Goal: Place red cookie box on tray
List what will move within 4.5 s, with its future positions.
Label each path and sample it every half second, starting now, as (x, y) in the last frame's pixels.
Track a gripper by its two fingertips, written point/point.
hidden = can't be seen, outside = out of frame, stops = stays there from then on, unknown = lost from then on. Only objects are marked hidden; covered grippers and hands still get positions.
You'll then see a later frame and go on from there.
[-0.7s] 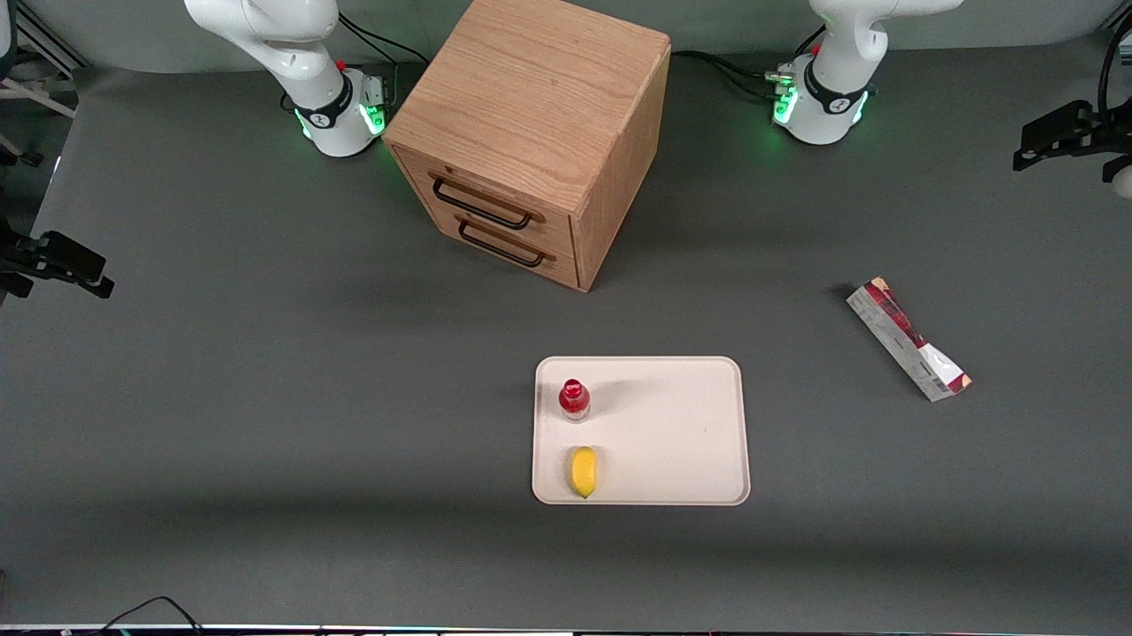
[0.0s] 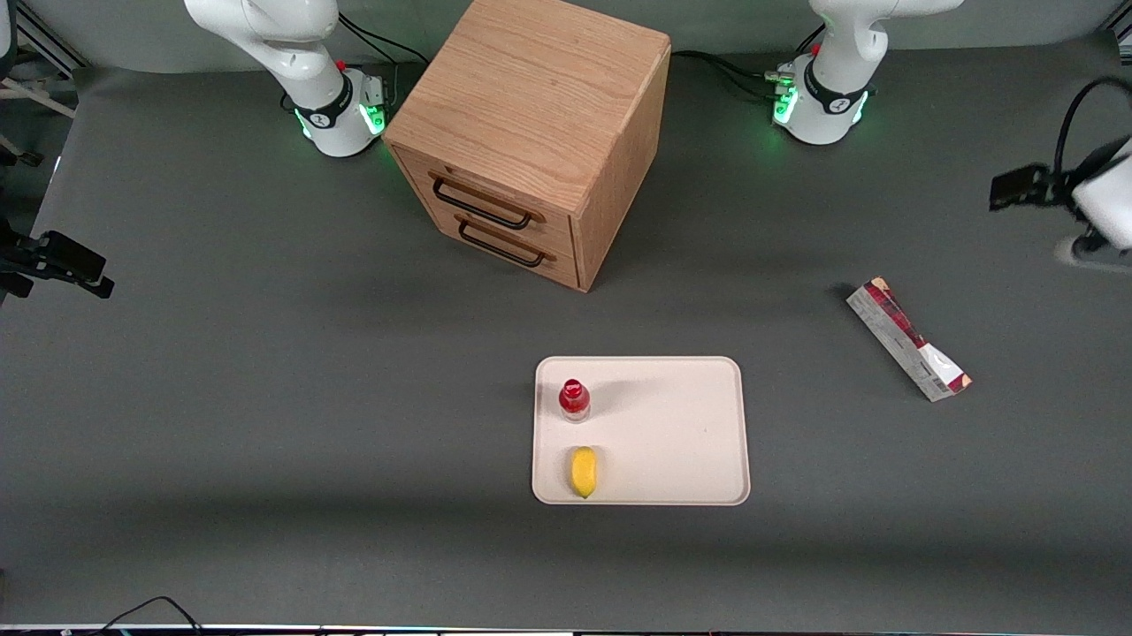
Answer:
red cookie box: (909, 339) (909, 339) (909, 339) (904, 337) (936, 341) (934, 338) (794, 351) (742, 385) (727, 401) (727, 401)
gripper: (993, 207)/(1074, 216) (929, 309)/(993, 315) (900, 339)/(954, 343) (901, 345)/(928, 347) (929, 347)/(935, 347) (946, 344)/(953, 344) (787, 350)/(794, 350) (723, 404)/(728, 405) (714, 411)/(749, 411) (781, 358)/(844, 354)

